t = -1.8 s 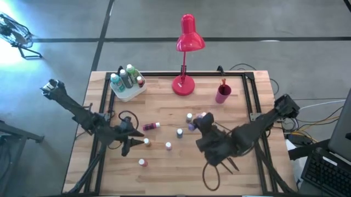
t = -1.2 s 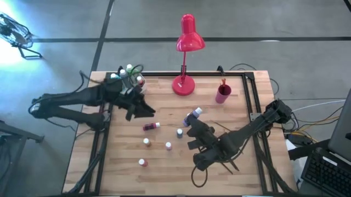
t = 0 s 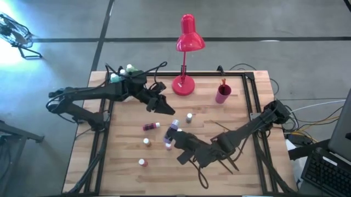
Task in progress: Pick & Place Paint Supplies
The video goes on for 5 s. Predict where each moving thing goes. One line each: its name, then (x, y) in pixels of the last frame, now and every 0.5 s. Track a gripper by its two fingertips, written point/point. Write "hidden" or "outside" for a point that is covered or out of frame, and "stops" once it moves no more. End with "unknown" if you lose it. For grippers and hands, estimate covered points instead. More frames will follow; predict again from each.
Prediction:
purple paint bottle: (171, 131) (171, 129) (171, 128) (170, 128) (168, 121) (159, 99) (143, 83) (133, 82) (128, 82) (130, 81) (133, 81)
robot's left gripper: (174, 113)/(173, 114) (178, 117)/(176, 118) (179, 118)/(178, 119) (179, 118)/(178, 119) (176, 108)/(174, 110) (162, 88)/(162, 92) (141, 72)/(145, 75) (129, 74)/(134, 76) (125, 74)/(129, 75) (128, 73)/(132, 74) (130, 74)/(134, 75)
robot's right gripper: (170, 131)/(169, 131) (169, 128)/(168, 127) (169, 127)/(168, 127) (169, 127)/(168, 126) (176, 128)/(176, 121) (195, 116)/(199, 107) (215, 109)/(222, 101) (218, 111)/(224, 105) (221, 104)/(227, 100) (220, 100)/(226, 96) (220, 100)/(226, 97)

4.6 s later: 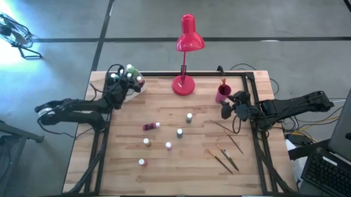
robot's left gripper: (128, 73)/(132, 74) (131, 74)/(135, 75) (132, 76)/(135, 77) (130, 75)/(136, 77) (129, 68)/(135, 70) (141, 78)/(145, 84) (152, 100)/(153, 108) (153, 108)/(154, 116) (150, 116)/(151, 122) (150, 119)/(151, 125) (151, 120)/(151, 126)
robot's right gripper: (220, 100)/(226, 96) (220, 100)/(226, 97) (220, 100)/(226, 97) (220, 100)/(226, 96) (220, 101)/(226, 96) (221, 99)/(226, 95) (221, 99)/(225, 96) (216, 104)/(219, 101) (208, 120)/(210, 115) stops

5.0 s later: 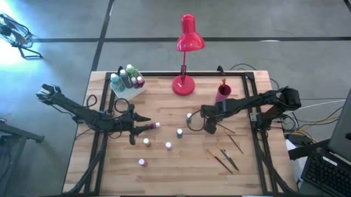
thin paintbrush: (223, 126) (223, 126) (223, 126) (223, 126) (223, 126) (222, 126) (222, 126) (222, 126) (219, 119) (217, 106) (225, 88)
robot's left gripper: (151, 120)/(151, 126) (151, 120)/(151, 126) (151, 121)/(151, 128) (151, 123)/(151, 129) (151, 124)/(151, 130) (151, 124)/(151, 130) (151, 124)/(151, 130) (154, 124)/(154, 130) (163, 127)/(163, 133) stops
robot's right gripper: (209, 122)/(211, 117) (208, 122)/(209, 118) (209, 122)/(210, 119) (210, 121)/(212, 118) (211, 121)/(212, 120) (212, 121)/(212, 121) (211, 120)/(211, 120) (211, 118)/(211, 118) (211, 115)/(211, 115) (216, 104)/(216, 104) (224, 85)/(224, 85)

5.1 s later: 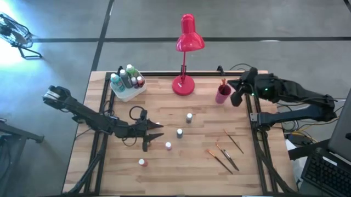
thin paintbrush: (227, 85) (232, 79) (229, 84) (227, 89) (226, 89) (223, 90) (221, 91) hidden hidden (220, 91) (220, 91)
robot's left gripper: (163, 127)/(164, 133) (163, 127)/(164, 133) (163, 126)/(164, 133) (163, 126)/(164, 133) (163, 126)/(164, 133) (163, 126)/(164, 133) (163, 127)/(164, 134) (162, 128)/(162, 134) (157, 125)/(157, 132) stops
robot's right gripper: (227, 82)/(227, 82) (233, 75)/(233, 75) (228, 78)/(228, 78) (225, 86)/(225, 86) (224, 86)/(226, 85) (223, 81)/(229, 76) (226, 79)/(231, 73) (215, 91)/(218, 86) (218, 116)/(222, 111) (223, 127)/(225, 124) (223, 126)/(227, 122)

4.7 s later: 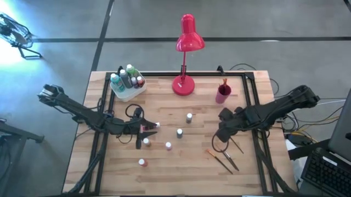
robot's left gripper: (157, 125)/(157, 132) (157, 125)/(157, 132) (157, 125)/(157, 132) (156, 123)/(157, 130) (156, 123)/(157, 130) (156, 123)/(157, 130) (150, 121)/(151, 127) (141, 121)/(142, 127) (140, 113)/(142, 119) (145, 115)/(147, 123) (151, 118)/(152, 126)
robot's right gripper: (222, 127)/(225, 124) (221, 125)/(225, 122) (223, 125)/(226, 123) (223, 126)/(226, 124) (223, 126)/(225, 124) (208, 126)/(211, 122) (190, 114)/(193, 107) (189, 120)/(192, 111) stops

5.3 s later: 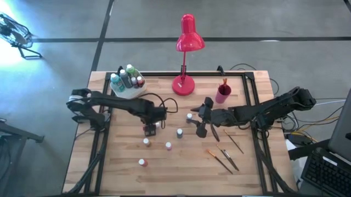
magenta paint bottle: (151, 126) (151, 126) (151, 126) (151, 126) (151, 126) (151, 126) (152, 124) (158, 113) (164, 106) (171, 112) (172, 113)
robot's left gripper: (150, 119)/(152, 127) (149, 119)/(150, 127) (151, 121)/(152, 128) (147, 120)/(148, 128) (146, 122)/(147, 130) (146, 123)/(147, 129) (151, 120)/(152, 124) (163, 99)/(164, 103) (169, 106)/(168, 111) (175, 112)/(174, 117) (176, 113)/(175, 117)
robot's right gripper: (188, 119)/(190, 111) (189, 119)/(192, 110) (189, 119)/(192, 109) (189, 119)/(192, 110) (189, 119)/(193, 109) (189, 118)/(192, 110) (189, 119)/(192, 109) (182, 116)/(186, 105) (174, 120)/(175, 108) (167, 120)/(170, 106) (167, 117)/(169, 107)

